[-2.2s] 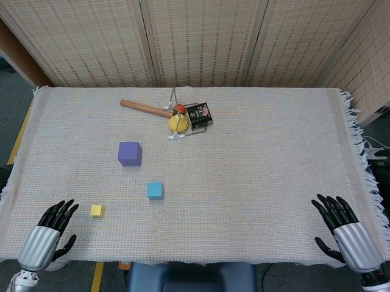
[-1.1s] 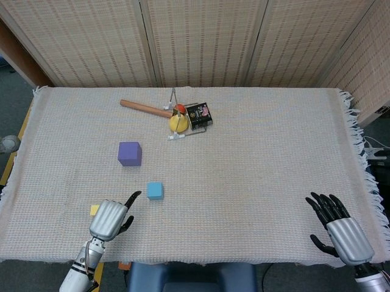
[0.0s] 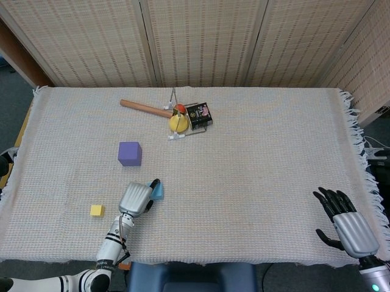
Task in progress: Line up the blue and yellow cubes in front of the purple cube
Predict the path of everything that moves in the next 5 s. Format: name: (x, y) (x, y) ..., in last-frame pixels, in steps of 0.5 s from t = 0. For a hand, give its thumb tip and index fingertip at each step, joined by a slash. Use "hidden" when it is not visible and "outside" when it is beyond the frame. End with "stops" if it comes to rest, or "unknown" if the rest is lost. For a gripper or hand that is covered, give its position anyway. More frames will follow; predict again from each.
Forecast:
blue cube: (155, 191) (153, 190) (143, 183) (129, 174) (128, 173) (129, 173) (129, 173) (129, 173) (128, 172) stops
left hand: (152, 201)/(159, 180) (149, 197)/(155, 178) (140, 190)/(145, 172) (128, 182)/(132, 163) (126, 181)/(131, 162) (127, 182)/(131, 163) (128, 191)/(135, 172) (125, 200)/(132, 184) (124, 194)/(130, 179) (125, 192)/(131, 177) (122, 198)/(129, 181)

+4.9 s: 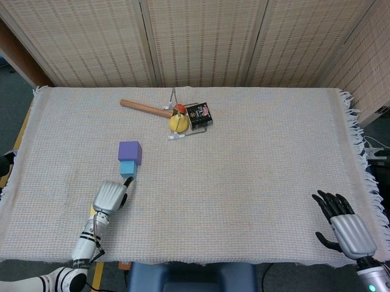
yellow cube: (97, 211) hidden (97, 211) (102, 209) (108, 206) (127, 197) (133, 190) (133, 188) stops
left hand: (126, 194)/(132, 178) (108, 215)/(115, 196) (101, 218)/(106, 199) (101, 215)/(106, 198) (106, 211)/(110, 195) (125, 202)/(129, 186) (130, 195)/(135, 179) (130, 192)/(134, 177) (129, 192)/(133, 176) (129, 199)/(134, 184) (132, 203)/(140, 188)

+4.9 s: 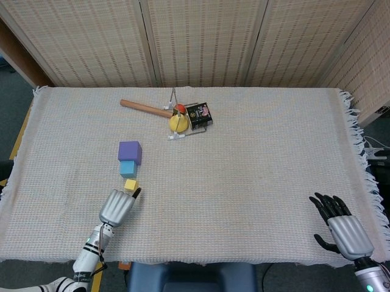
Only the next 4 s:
left hand: (132, 203)/(140, 189) (133, 201)/(141, 186) (130, 199)/(136, 185) (130, 199)/(137, 184) (124, 204)/(131, 189) (120, 202)/(127, 187) (120, 200)/(126, 186) (121, 203)/(128, 188) (93, 218)/(96, 192)

